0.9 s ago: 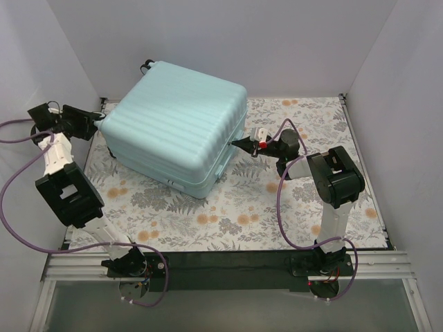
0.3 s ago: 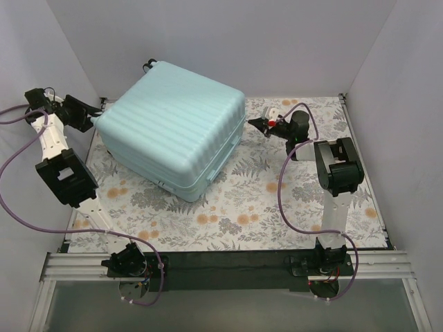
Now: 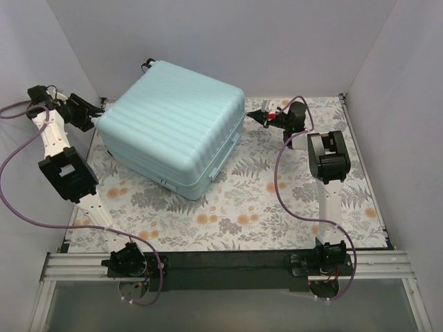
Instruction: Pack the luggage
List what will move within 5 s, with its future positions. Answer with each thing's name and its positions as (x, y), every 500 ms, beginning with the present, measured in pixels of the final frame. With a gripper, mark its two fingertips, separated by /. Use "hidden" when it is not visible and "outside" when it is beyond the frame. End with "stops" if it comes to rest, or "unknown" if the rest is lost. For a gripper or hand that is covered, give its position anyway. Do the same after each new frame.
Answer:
light blue hard-shell suitcase: (172, 129) (172, 129) (173, 129) (173, 130) (176, 132) (183, 136) (186, 144) (180, 147) (181, 147) (187, 144) (194, 141)
robot's left gripper: (101, 121)/(105, 111) (105, 122)/(110, 112) (105, 121)/(112, 112) (107, 113)/(114, 106) (104, 105)/(112, 100) (155, 101)/(155, 101) (147, 98)/(159, 95) (79, 59)/(99, 55) (96, 134)/(99, 133) (121, 152)/(123, 151) (142, 116)/(146, 115)
robot's right gripper: (248, 113)/(248, 113) (244, 106)/(244, 106) (236, 102)/(236, 102) (240, 120)/(240, 120) (244, 127)/(244, 127) (238, 112)/(238, 112) (241, 129)/(251, 116) (255, 114)/(267, 99) (242, 121)/(251, 106) (249, 139)/(259, 121) (255, 164)/(263, 145)

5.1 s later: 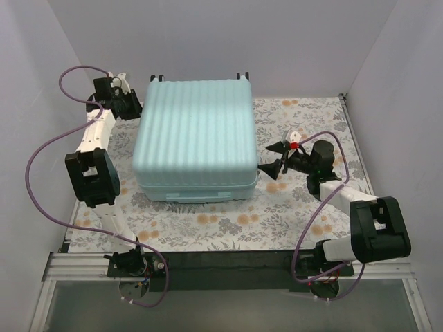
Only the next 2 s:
robot's left gripper: (144, 114)/(148, 113) (144, 119)/(148, 118) (144, 120)/(148, 119) (132, 123)/(147, 117) (107, 122)/(126, 117)
robot's right gripper: (256, 164)/(265, 147) (262, 165)/(266, 156) (260, 170)/(261, 165) (267, 151)/(273, 145) (299, 130)/(319, 121)

